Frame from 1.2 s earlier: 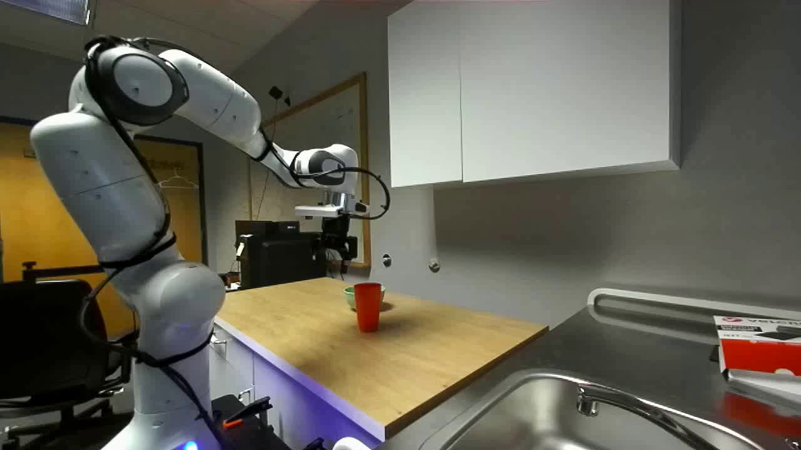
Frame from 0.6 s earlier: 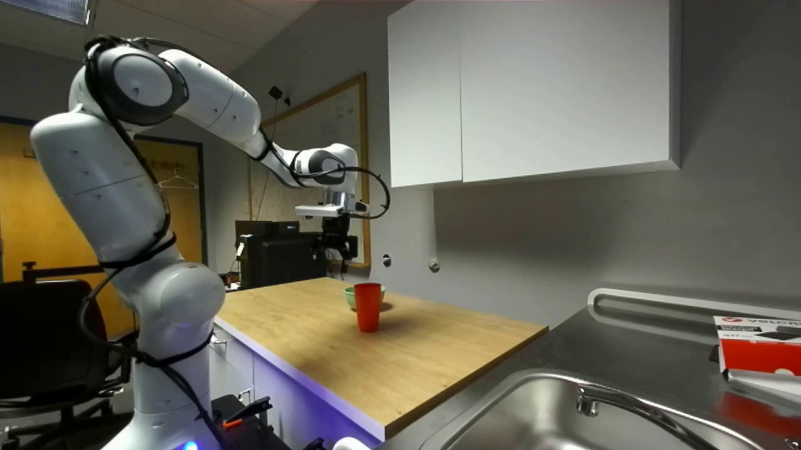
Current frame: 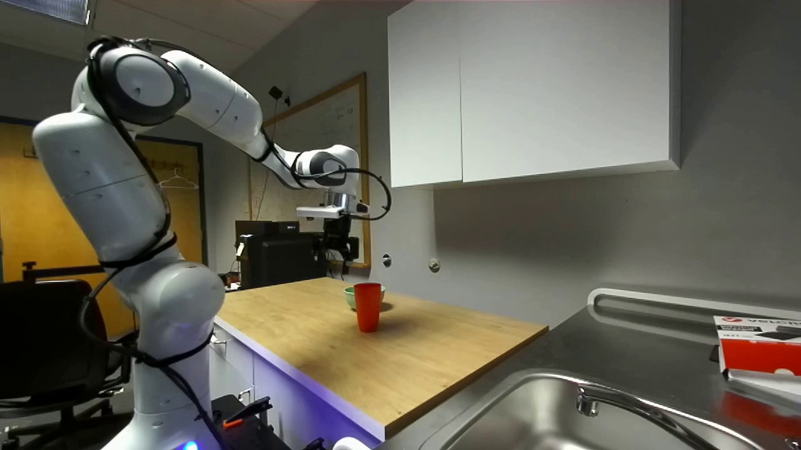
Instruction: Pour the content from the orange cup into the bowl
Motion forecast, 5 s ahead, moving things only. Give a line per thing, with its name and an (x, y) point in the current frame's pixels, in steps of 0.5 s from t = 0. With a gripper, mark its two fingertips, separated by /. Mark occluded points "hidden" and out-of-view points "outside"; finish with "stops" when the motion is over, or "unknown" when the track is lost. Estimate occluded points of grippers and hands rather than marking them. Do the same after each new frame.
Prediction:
orange plastic cup: (368, 306) (368, 306) (368, 306) (372, 306) (374, 305) (376, 304) (376, 304) (376, 304) (378, 303) (381, 300) (381, 293)
gripper: (345, 273)/(321, 270) (359, 278)/(337, 274) (375, 289)/(356, 284) (383, 294)/(366, 288) (383, 295)/(367, 288) (381, 284)/(365, 277) (385, 285)/(369, 278) (393, 298)/(377, 290) (393, 304)/(385, 300) (390, 299)/(390, 298) (387, 284)/(387, 284)

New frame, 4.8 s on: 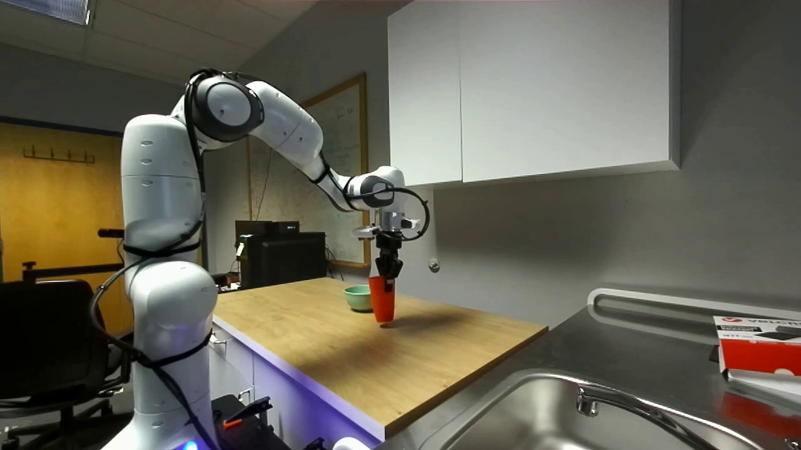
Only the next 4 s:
orange plastic cup: (383, 299) (378, 286) (375, 280) (373, 277) (379, 270) (383, 264) (370, 267) (362, 263) (362, 255)
small brown pellets: hidden hidden hidden hidden hidden hidden hidden (343, 287) (325, 309)
gripper: (389, 291)/(389, 291) (383, 275)/(383, 275) (378, 268)/(378, 268) (372, 263)/(372, 263) (374, 255)/(373, 256) (380, 249)/(380, 250) (362, 255)/(362, 256) (353, 251)/(353, 252) (352, 243)/(352, 244)

